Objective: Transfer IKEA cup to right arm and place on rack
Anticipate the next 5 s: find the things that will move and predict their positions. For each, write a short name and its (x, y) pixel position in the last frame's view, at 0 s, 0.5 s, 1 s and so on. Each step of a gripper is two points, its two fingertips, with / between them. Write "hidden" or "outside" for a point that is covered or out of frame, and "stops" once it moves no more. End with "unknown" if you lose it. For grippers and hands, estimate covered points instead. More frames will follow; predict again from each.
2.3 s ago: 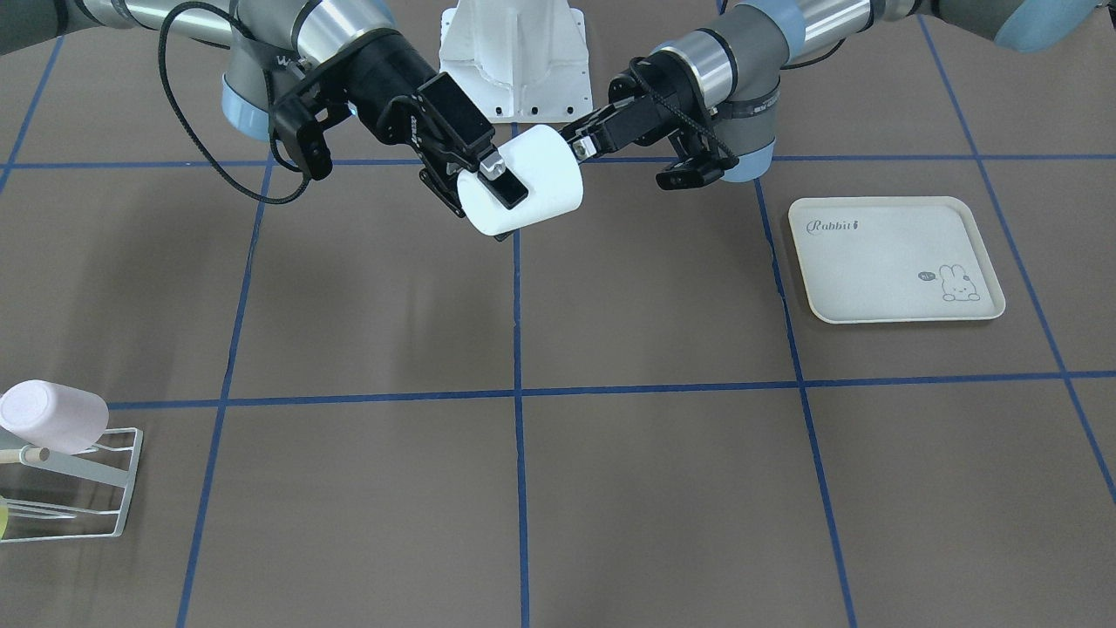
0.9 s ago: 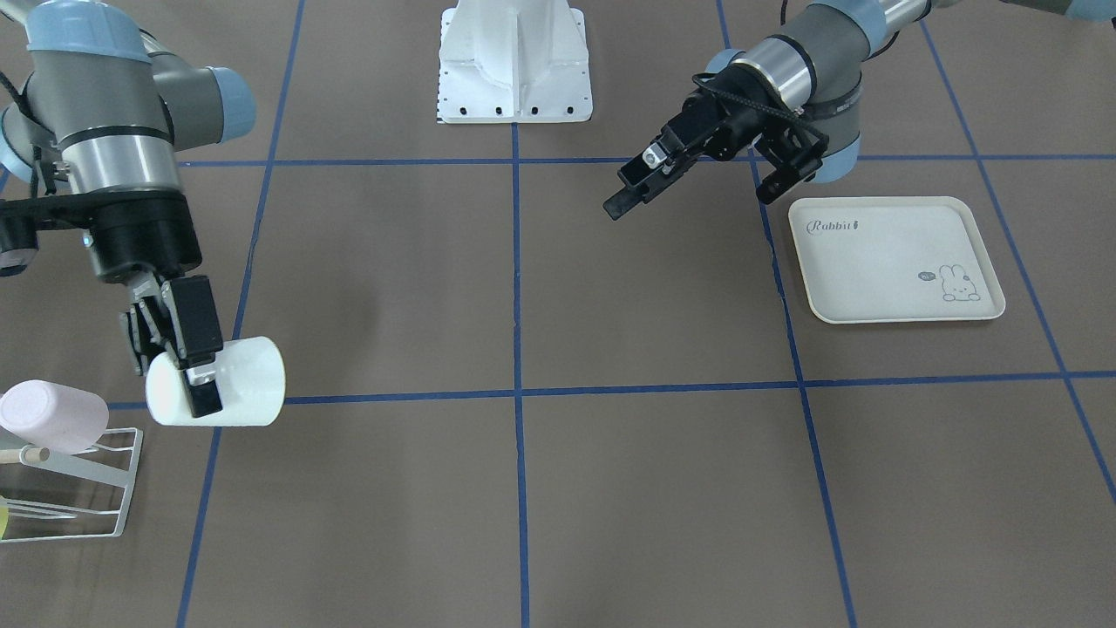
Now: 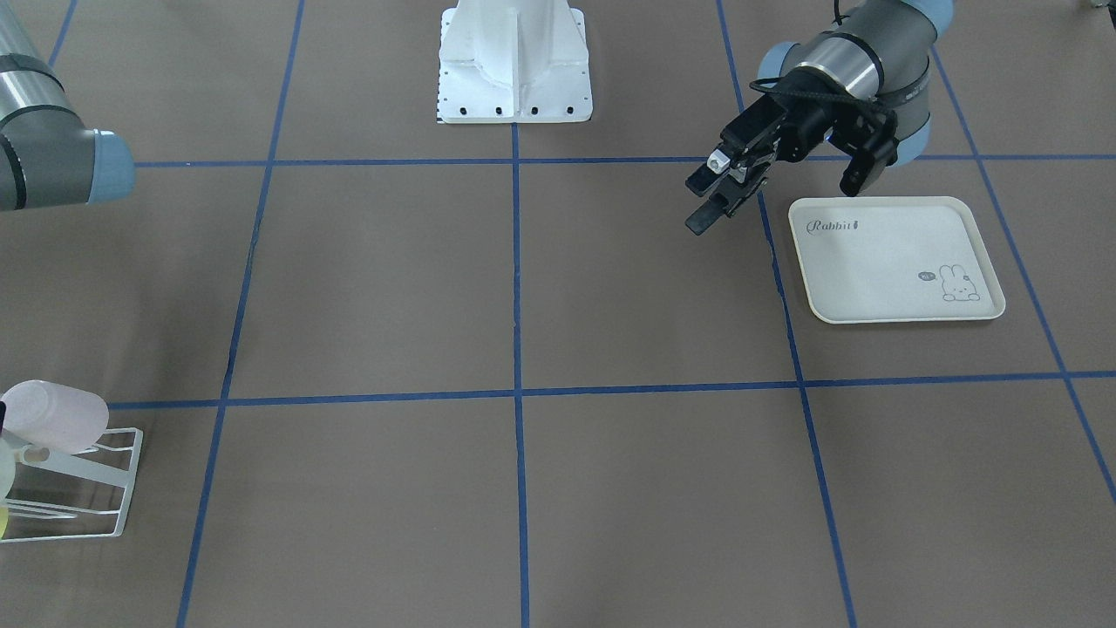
white IKEA cup: (2, 469) (4, 492) (7, 506) (13, 500) (35, 522) stops
robot's left gripper: (690, 228)/(691, 190) (693, 232)/(693, 195) (694, 233)/(694, 197) (693, 232)/(693, 196) (694, 232)/(694, 197) (752, 252)/(735, 214) (917, 288)/(868, 252) (1092, 297)/(1024, 267) outside/(1098, 277) outside/(1105, 291) outside

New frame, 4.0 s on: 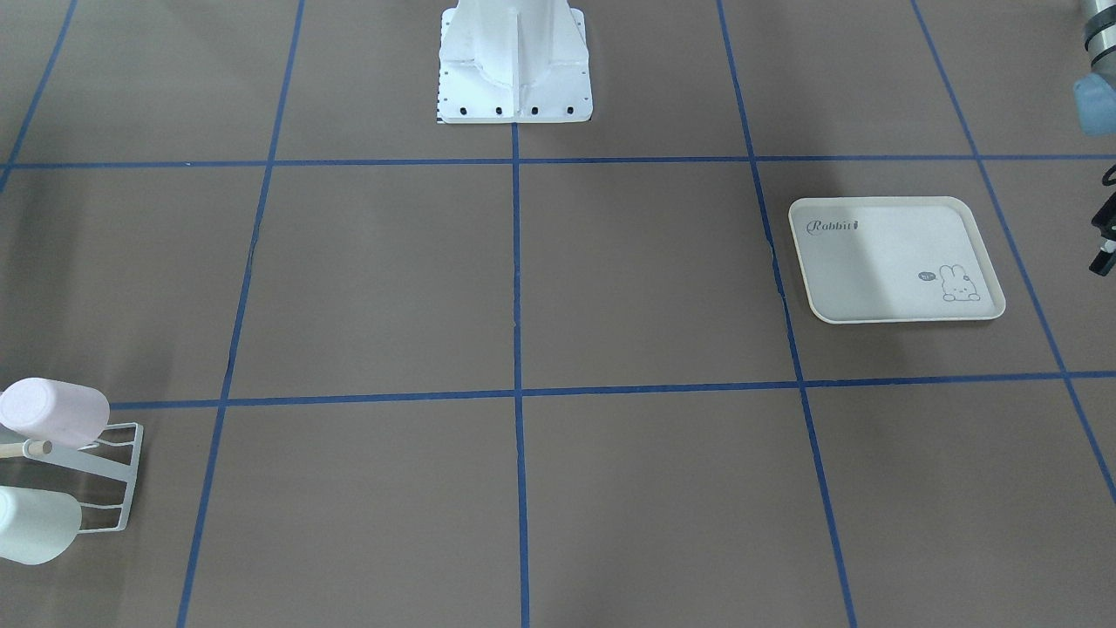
robot's left gripper: outside/(1097, 275) outside/(1104, 291) outside outside outside outside outside outside outside outside outside

